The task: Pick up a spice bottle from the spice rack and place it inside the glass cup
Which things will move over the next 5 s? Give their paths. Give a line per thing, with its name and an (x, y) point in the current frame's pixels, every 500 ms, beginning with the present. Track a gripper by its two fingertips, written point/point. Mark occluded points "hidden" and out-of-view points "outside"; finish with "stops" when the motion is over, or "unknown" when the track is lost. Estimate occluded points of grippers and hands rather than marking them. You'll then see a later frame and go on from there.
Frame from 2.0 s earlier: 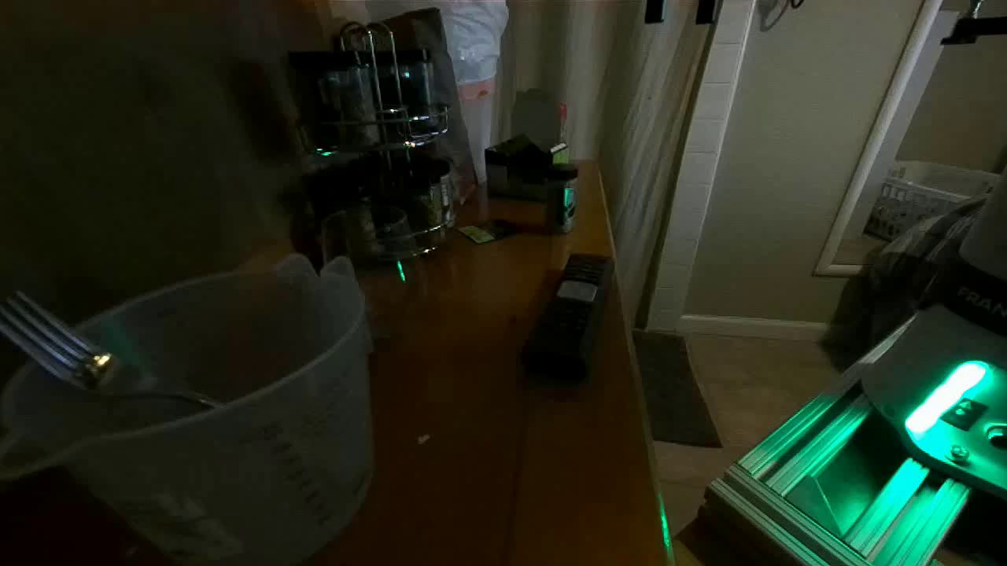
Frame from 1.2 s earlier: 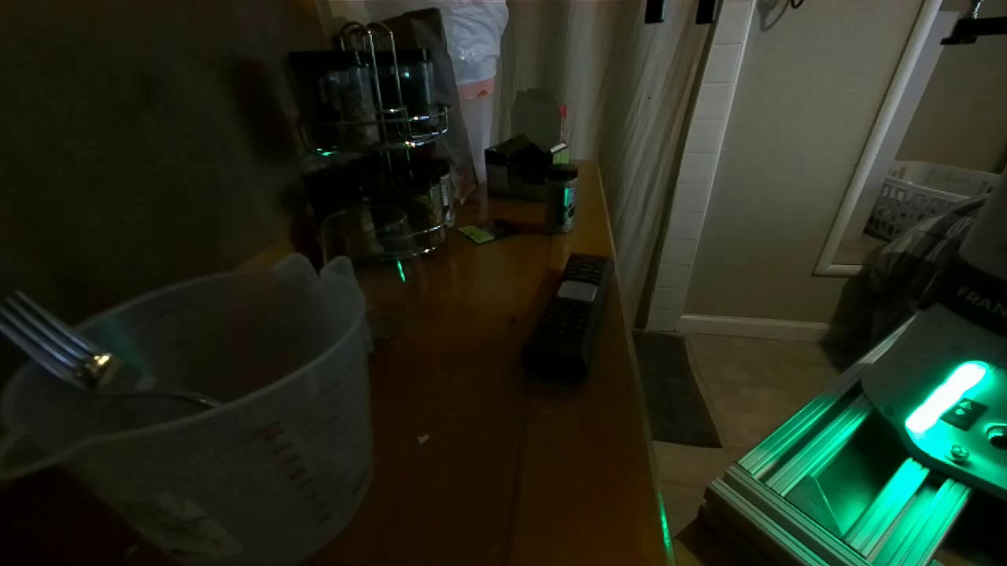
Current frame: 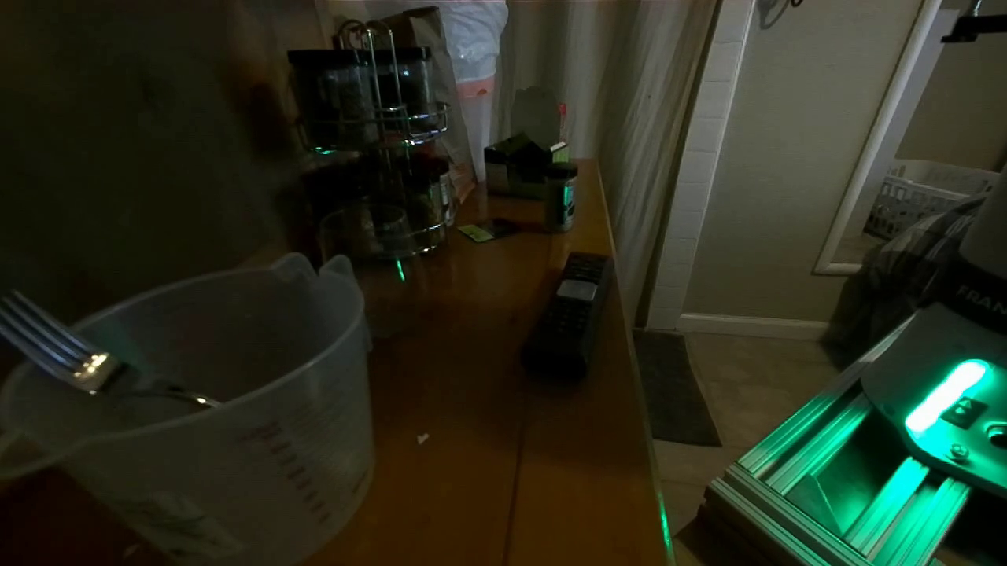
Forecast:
black-lidded spice bottle: (412, 88) (412, 88) (412, 88) (412, 88) (413, 88) (413, 87) (417, 47) hidden hidden (391, 1) (378, 16)
black robot gripper: outside outside (428, 41)/(428, 35) (424, 43)/(425, 36) (417, 50)/(421, 41) (414, 66)/(417, 55) (419, 28)/(417, 20) outside outside outside outside

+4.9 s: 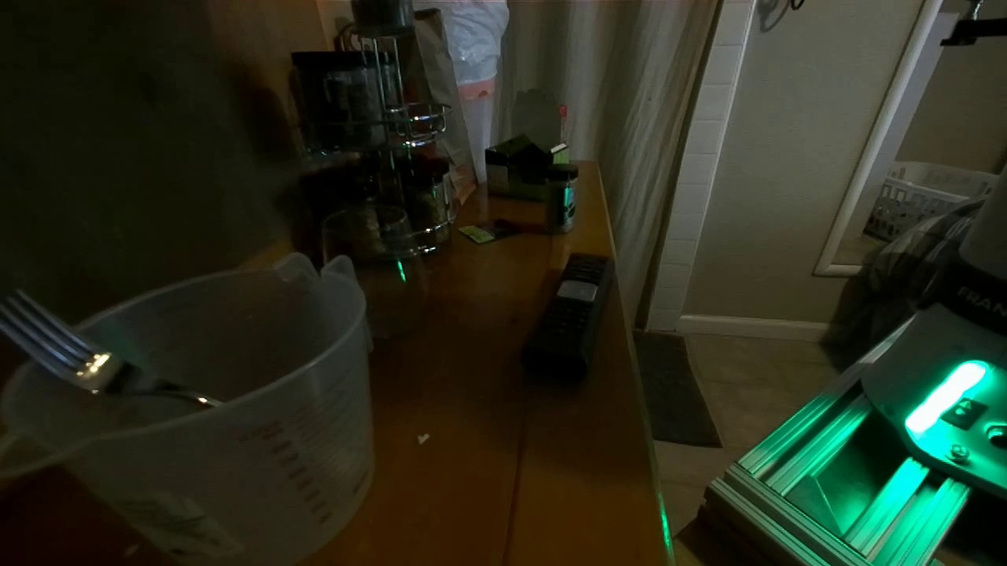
black-lidded spice bottle: (382, 3) (353, 100) (361, 142) (370, 150) (362, 158) (353, 170) (363, 181) (367, 202) (368, 223) (371, 239) (371, 249)
black robot gripper: outside (345, 91)/(335, 79) (366, 107)/(352, 93) (378, 118)/(360, 104) (368, 126)/(352, 112) (356, 139)/(343, 123) (365, 151)/(352, 134) (368, 174)/(356, 155) (369, 197)/(357, 176) (371, 212)/(359, 190) (370, 222)/(360, 200)

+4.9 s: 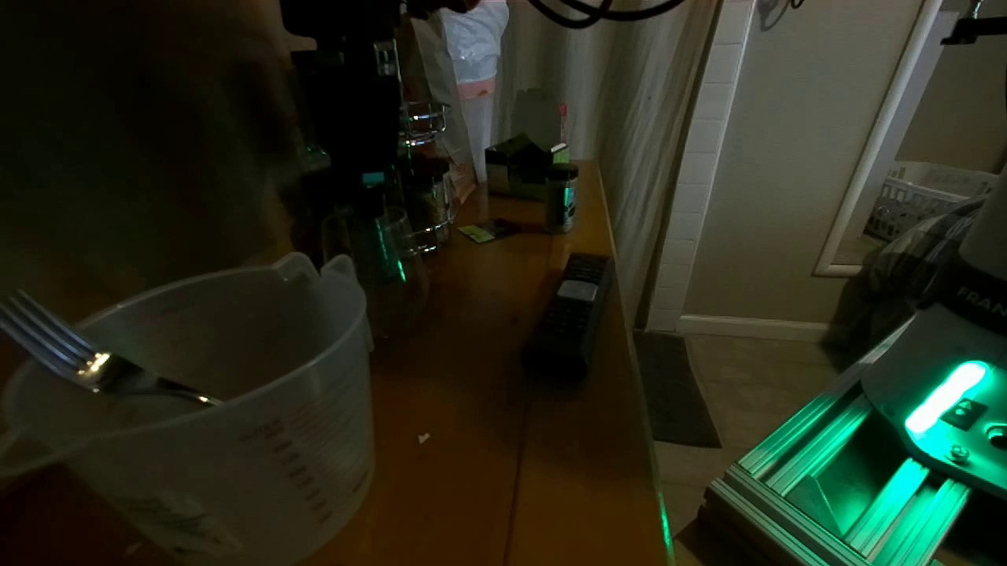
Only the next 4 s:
black-lidded spice bottle: (370, 247) (373, 254) (376, 261) (376, 261) (373, 259) (372, 268) stops
black robot gripper: (370, 220)/(359, 198) (372, 228)/(362, 206) (374, 236)/(365, 214) (376, 236)/(365, 214) (372, 234)/(362, 212) (371, 234)/(359, 207) (363, 230)/(361, 190) (362, 183)/(363, 142) (373, 129)/(363, 97)

